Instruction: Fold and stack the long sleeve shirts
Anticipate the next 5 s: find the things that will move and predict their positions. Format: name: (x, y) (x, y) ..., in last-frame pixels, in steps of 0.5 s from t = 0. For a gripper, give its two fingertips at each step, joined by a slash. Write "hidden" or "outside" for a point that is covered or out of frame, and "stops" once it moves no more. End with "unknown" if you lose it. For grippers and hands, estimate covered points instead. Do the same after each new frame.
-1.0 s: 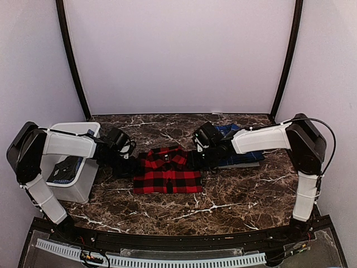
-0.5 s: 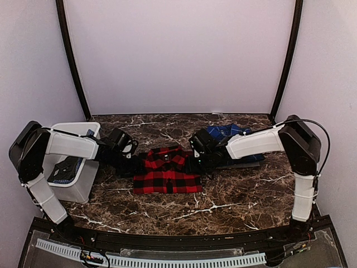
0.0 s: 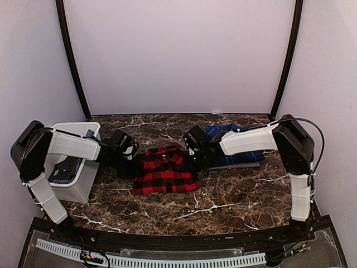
red and black plaid shirt: (166, 171) (182, 160) (204, 146) (223, 136) (232, 136) (234, 138) (236, 141) (237, 143) (236, 143) (236, 143) (233, 143)
robot's left gripper: (142, 175)/(142, 175) (147, 155)/(147, 155) (179, 133)/(179, 133) (206, 134)/(206, 134) (216, 132)/(216, 132) (222, 131)/(222, 131) (220, 140)/(220, 140) (209, 151)/(216, 148) (206, 149)/(214, 146) (202, 141)/(212, 138) (191, 120)/(202, 117)
robot's right gripper: (186, 168)/(186, 168) (184, 149)/(184, 149) (217, 125)/(217, 125) (239, 128)/(239, 128) (248, 130)/(248, 130) (251, 124)/(251, 124) (253, 130)/(257, 130) (257, 134)/(266, 135) (260, 151)/(267, 153) (261, 141)/(271, 144) (231, 161)/(242, 162)

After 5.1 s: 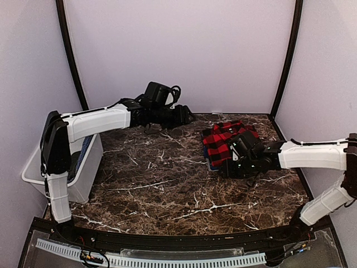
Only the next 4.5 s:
red and black plaid shirt: (233, 143) (233, 142) (235, 138) (244, 126) (247, 123) stops
blue plaid shirt: (234, 149) (234, 148) (236, 144) (246, 132) (249, 128) stops
folded grey shirt: (234, 153) (234, 152) (236, 148) (245, 137) (248, 133) stops
robot's left gripper: (184, 121)/(195, 118) (172, 121)/(183, 117) (169, 121)/(180, 118) (166, 121)/(177, 118) (163, 123)/(174, 119) (160, 117)/(171, 113) (144, 110)/(163, 108) (122, 112)/(142, 111) (114, 114)/(134, 112) (113, 114)/(134, 112)
robot's right gripper: (220, 172)/(230, 172) (206, 174)/(217, 175) (211, 163)/(221, 165) (224, 149)/(232, 151) (230, 145)/(240, 147) (219, 133)/(234, 135) (217, 115)/(235, 117) (235, 109)/(253, 112) (239, 108)/(258, 112) (240, 109)/(258, 112)

